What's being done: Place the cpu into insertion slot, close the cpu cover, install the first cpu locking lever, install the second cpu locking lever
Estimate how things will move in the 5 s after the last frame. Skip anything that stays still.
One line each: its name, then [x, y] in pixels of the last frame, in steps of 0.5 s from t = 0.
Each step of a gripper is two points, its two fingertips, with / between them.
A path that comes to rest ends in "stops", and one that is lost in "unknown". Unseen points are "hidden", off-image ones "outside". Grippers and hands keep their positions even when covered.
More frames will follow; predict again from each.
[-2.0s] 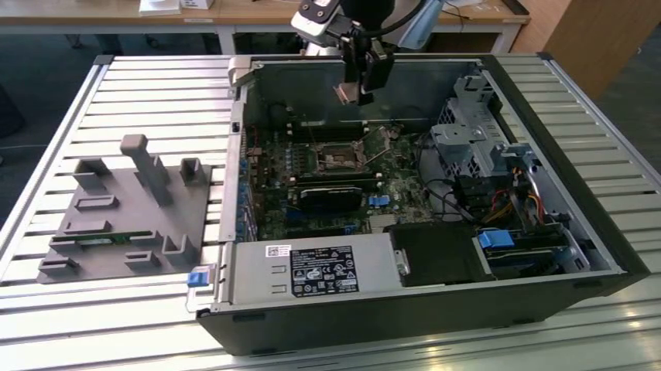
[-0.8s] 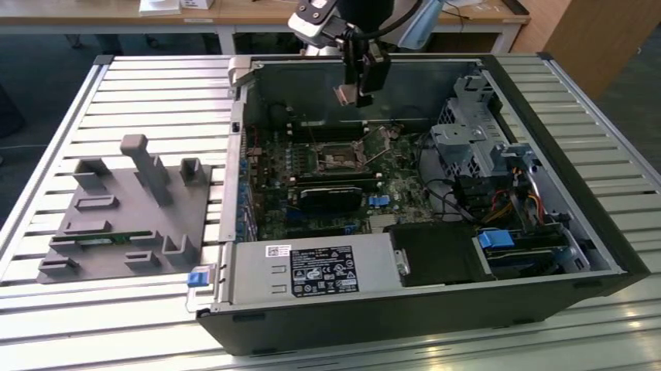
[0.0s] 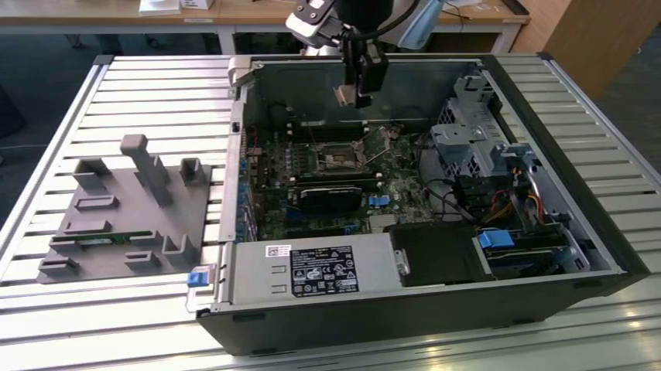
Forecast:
square silver CPU: [351, 94] [350, 95] [349, 96] [349, 98] [348, 99] [348, 102] [348, 105] [348, 108] [348, 109] stops
gripper: [361, 114]/[352, 94] [359, 114]/[351, 95] [359, 115]/[351, 96] [358, 116]/[350, 97] [357, 118]/[350, 98] [357, 120]/[350, 101] [357, 123]/[350, 104] [357, 126]/[350, 106] [357, 127]/[350, 108] stops

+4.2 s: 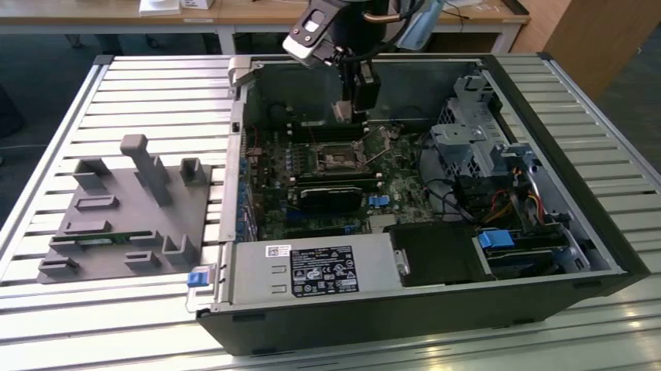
square silver CPU: [348, 110] [348, 112] [347, 114] [347, 116] [347, 118] [347, 120] stops
gripper: [357, 128]/[350, 109] [356, 130]/[349, 111] [356, 132]/[349, 113] [356, 134]/[349, 115] [356, 136]/[349, 117] [355, 137]/[349, 118] [355, 138]/[349, 119] stops

